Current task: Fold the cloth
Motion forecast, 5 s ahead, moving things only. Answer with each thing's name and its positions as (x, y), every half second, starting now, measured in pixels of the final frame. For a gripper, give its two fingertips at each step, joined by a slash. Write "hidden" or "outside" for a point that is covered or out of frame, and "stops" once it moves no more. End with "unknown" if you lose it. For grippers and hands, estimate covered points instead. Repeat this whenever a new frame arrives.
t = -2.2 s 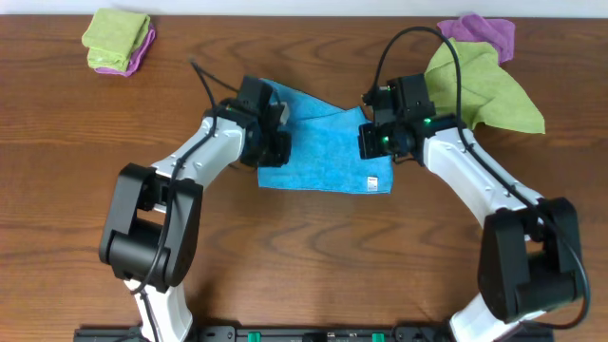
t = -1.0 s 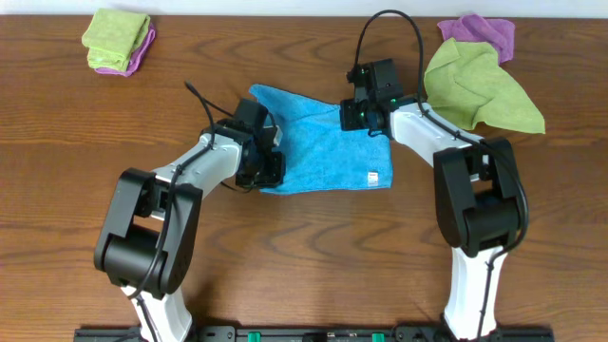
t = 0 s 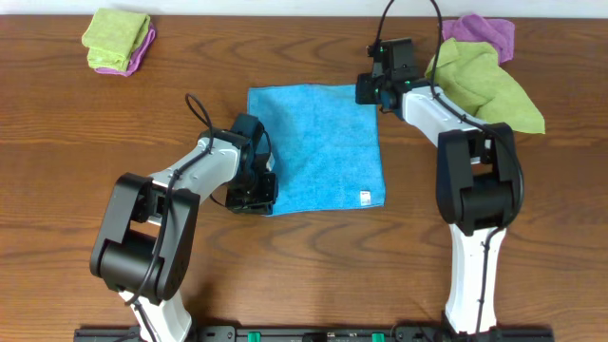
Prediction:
robot's left gripper: (270, 213)/(271, 213) (269, 216)/(269, 216) (267, 193)/(268, 193) (251, 138)/(252, 138) (205, 170)/(206, 170) (226, 197)/(237, 189) (231, 203)/(252, 184) (238, 192)/(258, 172) (248, 193)/(268, 174) (254, 202)/(274, 183) (253, 209)/(264, 197)
robot's right gripper: (365, 86)/(365, 86) (369, 85)/(369, 85) (387, 62)/(387, 62) (415, 104)/(415, 104) (442, 160)/(442, 160) (379, 203)/(392, 205) (365, 202)/(390, 207) (368, 187)/(395, 192) (358, 182)/(377, 189) (357, 196)/(372, 206) (361, 204)/(371, 211)

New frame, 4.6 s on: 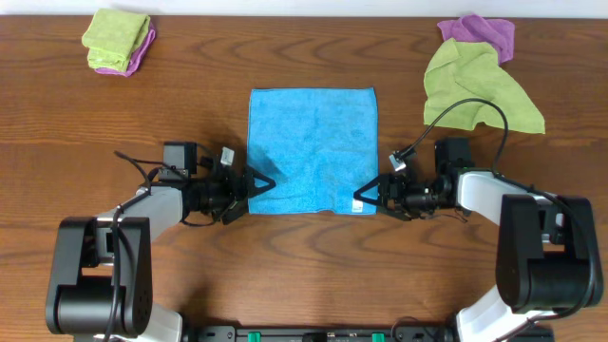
blue cloth: (313, 151) (313, 151) (313, 151) (314, 143) (316, 128) (316, 120) (315, 114) stops
robot's left gripper: (255, 206)/(275, 187) (253, 209)/(262, 200) (254, 210)/(255, 209) (255, 206)/(255, 206) (248, 128)/(248, 128) (250, 93)/(251, 93) (251, 101)/(251, 101) (240, 112)/(253, 104) (235, 74)/(236, 74) (259, 90)/(260, 90) (256, 108)/(257, 108)
robot's right gripper: (357, 199)/(372, 209) (362, 205)/(371, 211) (368, 210)/(370, 211) (372, 211)/(372, 211) (382, 135)/(382, 135) (376, 102)/(376, 102) (372, 105)/(372, 105) (364, 107)/(385, 115) (377, 83)/(377, 83) (371, 80)/(371, 80) (365, 85)/(384, 87)

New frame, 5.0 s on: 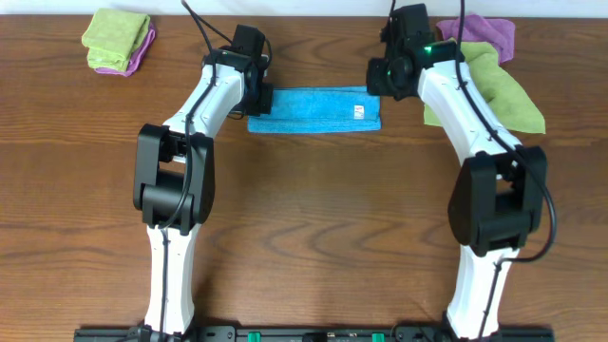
robot's left gripper: (256, 108)/(257, 108) (256, 113)/(256, 113) (256, 113)/(257, 113) (256, 113)/(257, 113) (255, 117)/(256, 117) (254, 121)/(255, 121) (254, 125)/(255, 125) (255, 125)/(255, 125) (255, 125)/(256, 125) (255, 125)/(256, 125) (277, 128)/(277, 128)
robot's right gripper: (365, 85)/(384, 87) (380, 94)/(380, 94) (357, 102)/(357, 102) (370, 106)/(370, 106) (369, 123)/(369, 123) (369, 116)/(373, 116) (401, 99)/(427, 105) (374, 117)/(395, 127) (352, 115)/(368, 128) (361, 125)/(361, 125) (362, 101)/(362, 101)

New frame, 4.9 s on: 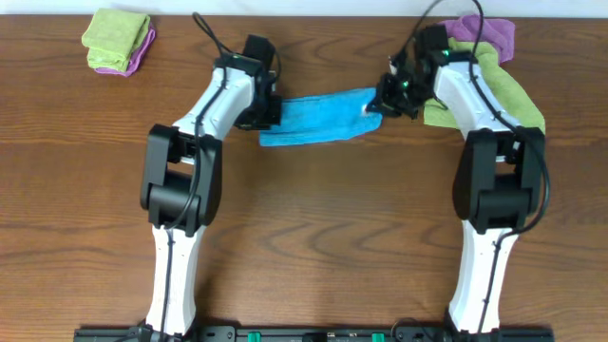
blue cloth: (319, 118) (318, 119) (316, 123) (307, 126) (297, 128) stops
robot's left gripper: (271, 127)/(272, 127) (294, 131)/(295, 131) (283, 134)/(283, 134) (240, 85)/(241, 85) (167, 100)/(168, 100) (161, 115)/(162, 115) (161, 115)/(162, 115) (142, 110)/(153, 108) (190, 143)/(212, 135) (239, 148)/(263, 133) (251, 153)/(269, 133)
robot's right gripper: (367, 106)/(367, 106) (330, 105)/(330, 105) (339, 109)/(339, 109) (338, 112)/(338, 112) (299, 116)/(299, 116) (292, 120)/(292, 120) (264, 145)/(283, 134) (254, 128)/(292, 106) (307, 84)/(307, 84) (325, 97)/(325, 97) (329, 104)/(329, 104)

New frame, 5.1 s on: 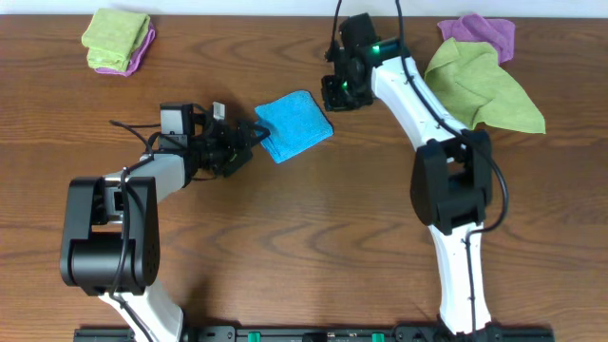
blue cloth: (293, 126) (293, 126) (282, 130) (279, 131) (233, 98) (176, 56) (118, 15) (106, 18) (106, 32) (105, 36) (104, 36)
robot's left gripper: (251, 151)/(269, 131) (263, 151)/(279, 130) (265, 151)/(281, 131) (270, 152)/(271, 152) (232, 33)/(232, 33) outside (100, 2)/(100, 1) (106, 24)/(107, 24) (113, 63)/(122, 31) (103, 63)/(115, 31) (73, 73)/(99, 38)
robot's right gripper: (327, 106)/(327, 106) (324, 109)/(324, 109) (308, 121)/(308, 121) (313, 126)/(313, 126) (351, 119)/(351, 119) (355, 113)/(355, 113) (348, 124)/(348, 124) (339, 132)/(339, 132) (338, 133)/(338, 133) (337, 131)/(337, 131) (335, 131)/(354, 130)

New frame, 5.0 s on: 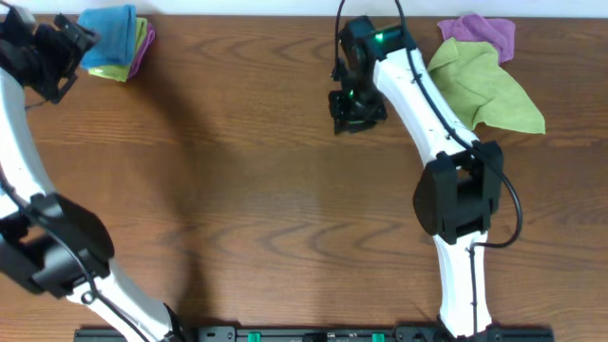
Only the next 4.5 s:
robot's left gripper: (73, 73)/(99, 38) (110, 79)/(173, 69) (128, 188)/(194, 195) (143, 249)/(201, 259) (155, 250)/(211, 261) (141, 203)/(201, 211) (134, 202)/(188, 201) (140, 206)/(192, 205) (146, 207)/(196, 206) (146, 207)/(196, 206)
robot's right gripper: (335, 131)/(354, 130) (372, 89)/(426, 79) (440, 105)/(507, 98) (466, 277)/(532, 260) (471, 280)/(537, 265) stops

